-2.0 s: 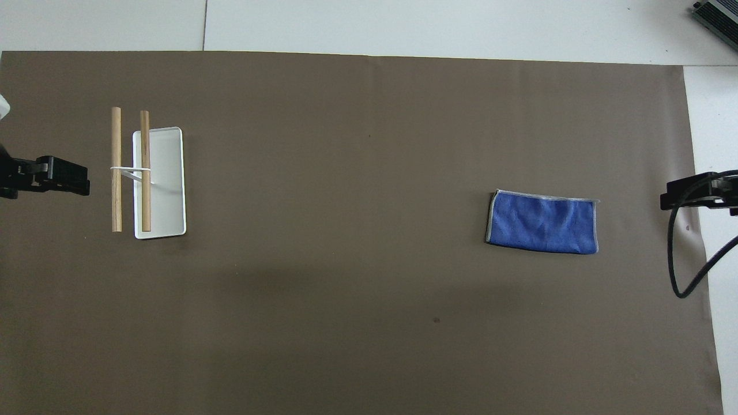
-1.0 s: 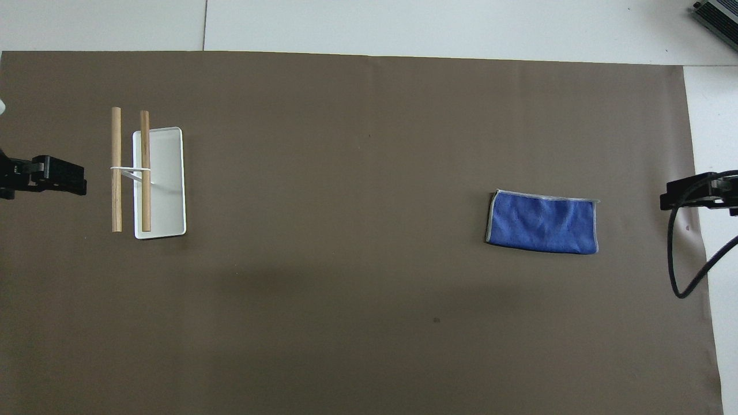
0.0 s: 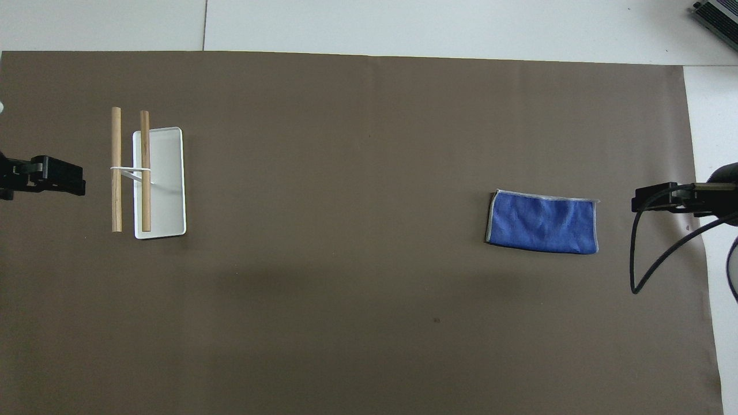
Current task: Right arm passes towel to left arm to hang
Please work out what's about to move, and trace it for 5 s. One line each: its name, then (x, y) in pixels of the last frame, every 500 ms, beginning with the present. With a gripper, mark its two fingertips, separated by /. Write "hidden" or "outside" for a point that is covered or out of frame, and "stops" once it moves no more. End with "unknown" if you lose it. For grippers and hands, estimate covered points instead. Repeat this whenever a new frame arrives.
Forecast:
blue towel: (542, 222) (542, 222) (542, 222) (542, 222) (542, 222) (542, 219) (530, 200) (482, 169) (413, 153) (356, 147) (313, 165)
robot's left gripper: (78, 187)/(10, 192) (78, 189)/(11, 193) (77, 189)/(10, 194) (78, 187)/(11, 195) (78, 187)/(12, 195) (78, 187)/(12, 196) (87, 183)/(24, 198) (112, 138)/(71, 177) (149, 117)/(138, 170) (190, 109)/(200, 165) (269, 140)/(275, 191)
robot's right gripper: (695, 210)/(636, 205) (625, 213)/(577, 211) (585, 214)/(543, 212) (574, 219)/(535, 216) (567, 223)/(536, 221) (550, 219)/(548, 219) (544, 198)/(541, 197) (501, 165)/(499, 163) (435, 147)/(434, 144) (367, 146)/(367, 143) (333, 163)/(333, 159)

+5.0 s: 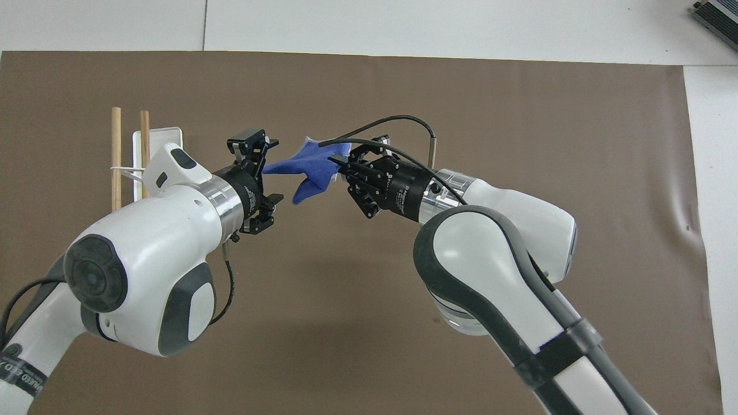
blue towel: (310, 166) (307, 169) (308, 171) (263, 168) (194, 162) (143, 160) (117, 161) (120, 165) (130, 167) (137, 167) (143, 165)
robot's left gripper: (271, 142)/(276, 192) (279, 148)/(283, 189) (284, 168)/(284, 169) (251, 155)/(251, 156) (176, 131)/(176, 132) (88, 129)/(88, 130) (46, 137)/(47, 139) (59, 157)/(59, 158) (75, 182)/(75, 183) (91, 182)/(91, 188) (69, 161)/(70, 202)
robot's right gripper: (332, 163)/(332, 159) (324, 167)/(324, 163) (324, 167)/(324, 163) (334, 176)/(333, 152) (415, 172)/(385, 149) (503, 168)/(461, 164) (580, 161)/(531, 156) (670, 176)/(612, 165) (725, 208)/(662, 197) stops

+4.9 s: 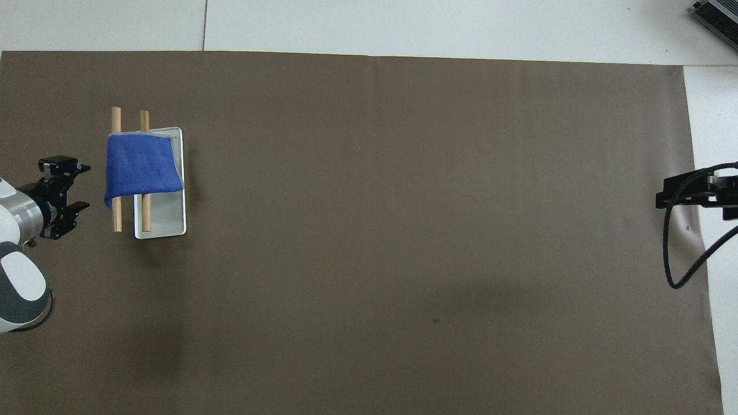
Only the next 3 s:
robot's left gripper: (83, 168)/(83, 200) (43, 141)/(46, 187) (40, 128)/(29, 177) (84, 174)/(43, 209) (59, 223)/outside (27, 215)/outside (32, 207)/outside

